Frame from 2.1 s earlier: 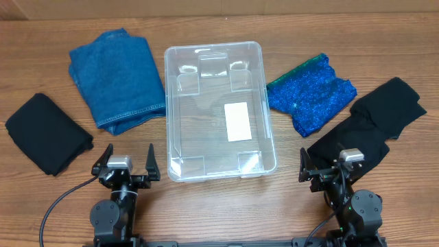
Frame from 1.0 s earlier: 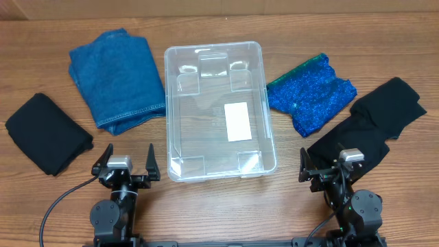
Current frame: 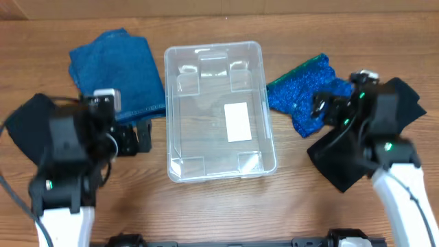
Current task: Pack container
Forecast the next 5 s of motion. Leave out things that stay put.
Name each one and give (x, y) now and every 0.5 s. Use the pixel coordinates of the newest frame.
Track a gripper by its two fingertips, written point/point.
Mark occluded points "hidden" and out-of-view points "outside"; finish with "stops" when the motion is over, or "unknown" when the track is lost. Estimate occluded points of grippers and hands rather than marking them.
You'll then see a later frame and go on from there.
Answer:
blue sequined cloth: (311, 94) (311, 94) (308, 93) (316, 57) (234, 81) (213, 101) (217, 103) stops
folded black cloth: (348, 151) (348, 151) (348, 151) (348, 151) (348, 151) (348, 151) (348, 151) (343, 147) (285, 126) (229, 120) (225, 143)
robot's right gripper: (318, 94)/(352, 101) (324, 110)/(346, 128) (313, 99)/(335, 114) (331, 74)/(332, 74) (229, 86)/(230, 85) (245, 66)/(278, 46) (392, 124)/(414, 155) (354, 149)/(364, 164) (340, 73)/(340, 73) (235, 137)/(235, 136) (247, 94)/(269, 66)

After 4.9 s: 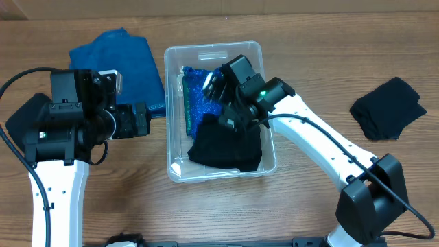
small folded black cloth: (388, 108) (388, 108) (387, 108) (379, 100) (265, 49) (217, 67) (219, 77) (228, 88) stops
robot's left gripper: (112, 119)/(149, 115) (112, 120)/(150, 116) (112, 121)/(150, 116) (112, 121)/(150, 116) (112, 121)/(150, 116) (112, 121)/(150, 116) (112, 121)/(150, 116) (112, 120)/(150, 115) (90, 126)/(130, 116) (16, 164)/(35, 131) (34, 161)/(49, 133)
robot's right gripper: (230, 115)/(243, 83) (391, 71)/(423, 94) (388, 112)/(407, 135) (394, 100)/(394, 100) (279, 53)/(279, 53) (223, 67)/(224, 67) (223, 78)/(223, 78) (237, 78)/(270, 75) (325, 45)/(366, 55) (341, 69)/(378, 84) (341, 71)/(378, 85)

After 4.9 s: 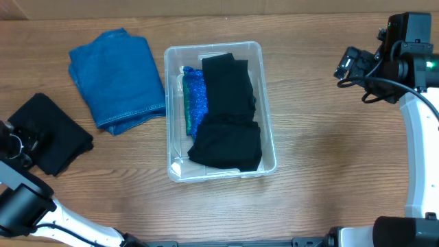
large folded black cloth: (48, 134) (49, 133) (94, 77) (203, 121) (221, 142) (220, 144) stops
robot's left gripper: (36, 160)/(51, 133) (43, 148)/(47, 140) (68, 91)/(68, 90) (222, 133)/(223, 134) (213, 144)/(214, 145) (193, 75)/(218, 93) (214, 135)/(214, 135) (224, 110)/(225, 110) (222, 132)/(222, 132) (99, 77)/(138, 67) (73, 109)/(86, 87)

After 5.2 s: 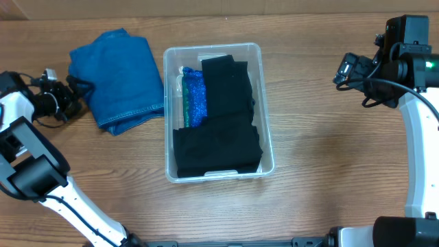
folded blue jeans: (118, 81) (118, 81) (145, 74) (231, 97) (236, 105) (222, 113) stops
robot's left gripper: (82, 103)/(93, 83) (115, 89)/(116, 88) (141, 48)/(143, 48) (234, 87)/(236, 88) (250, 93)/(252, 94) (177, 95)/(212, 103) (203, 79)/(203, 79) (195, 101)/(196, 101) (108, 82)/(148, 70) (88, 102)/(131, 88) (84, 203)/(129, 195)
robot's right gripper: (340, 77)/(377, 90) (339, 80)/(377, 93) (339, 81)/(377, 94) (337, 81)/(375, 94) (337, 81)/(375, 94) (337, 81)/(375, 94) (337, 81)/(375, 94) (337, 81)/(375, 94) (303, 62)/(342, 63) (295, 72)/(335, 71) (310, 158)/(351, 154)

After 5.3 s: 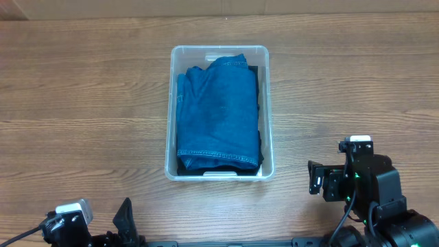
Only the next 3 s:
robot's left gripper: (84, 209)/(128, 201) (84, 209)/(128, 201) (85, 209)/(128, 201) (85, 209)/(129, 201) (91, 188)/(134, 181) (116, 146)/(153, 145) (116, 146)/(153, 145)
robot's right gripper: (312, 167)/(352, 163) (329, 162)/(370, 163) (312, 142)/(350, 141) stops

